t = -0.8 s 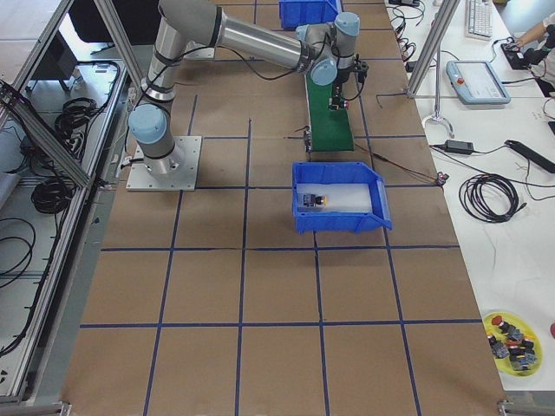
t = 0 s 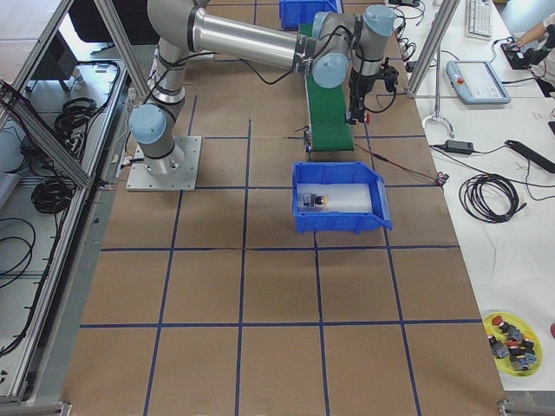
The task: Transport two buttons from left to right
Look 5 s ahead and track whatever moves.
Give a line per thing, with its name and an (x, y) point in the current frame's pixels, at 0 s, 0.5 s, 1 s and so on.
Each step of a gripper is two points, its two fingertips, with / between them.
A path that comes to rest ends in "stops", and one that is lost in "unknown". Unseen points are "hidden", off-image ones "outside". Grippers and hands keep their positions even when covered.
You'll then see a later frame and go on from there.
red-capped push button: (358, 118) (353, 163) (351, 181) (349, 196) stops
robot's right gripper: (352, 119)/(353, 127) (349, 161)/(351, 171) (346, 184)/(349, 194) (342, 195)/(345, 205) (339, 197)/(341, 207) (342, 186)/(347, 205) (345, 169)/(352, 192) (347, 132)/(354, 154) (338, 71)/(338, 90) (309, 44)/(309, 62) (290, 51)/(289, 68)

